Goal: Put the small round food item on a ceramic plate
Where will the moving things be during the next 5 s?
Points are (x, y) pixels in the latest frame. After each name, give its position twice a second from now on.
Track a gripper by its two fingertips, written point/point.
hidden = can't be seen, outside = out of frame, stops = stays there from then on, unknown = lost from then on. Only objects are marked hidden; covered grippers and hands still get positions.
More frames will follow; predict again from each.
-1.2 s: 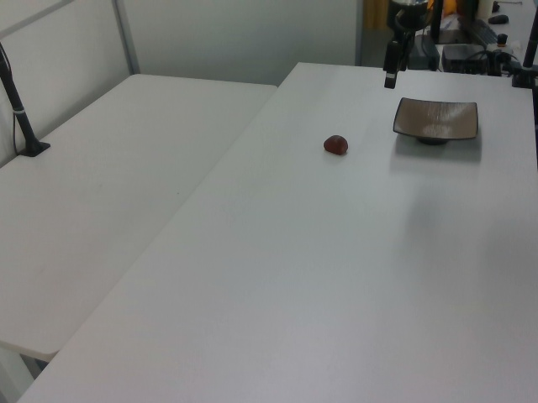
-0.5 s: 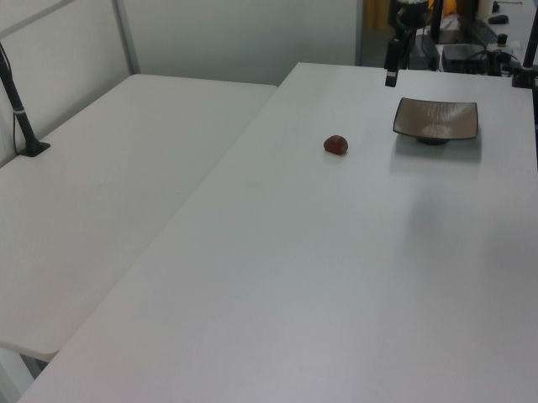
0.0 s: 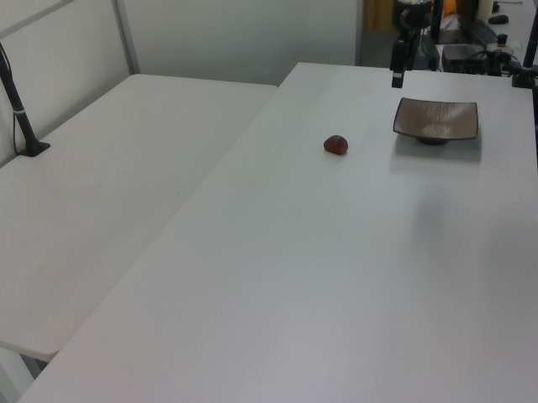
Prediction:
gripper: (406, 71)/(396, 87) (410, 67)/(398, 82) (385, 64)/(364, 76) (365, 78)/(340, 91) (351, 93)/(325, 108) (338, 100)/(312, 114) (334, 111)/(308, 125) (340, 117)/(314, 131) (344, 126)/(318, 139) (346, 134)/(320, 146) (337, 143)/(328, 147)

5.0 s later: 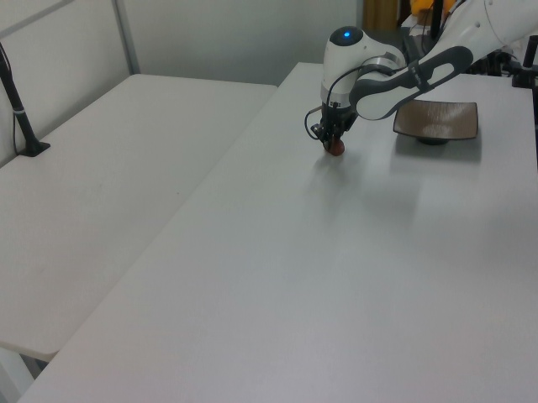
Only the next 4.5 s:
small round reddish-brown food item: (335, 146) (335, 133) (364, 100) (411, 90) (440, 106) (434, 125) (431, 129) stops
gripper: (336, 143)/(328, 147) (333, 131)/(329, 133) (360, 101)/(357, 103) (413, 92)/(411, 94) (439, 109)/(438, 111) (433, 122)/(428, 128) (436, 100)/(422, 116) (448, 81)/(434, 97) (442, 57)/(428, 69) (421, 68)/(408, 80)

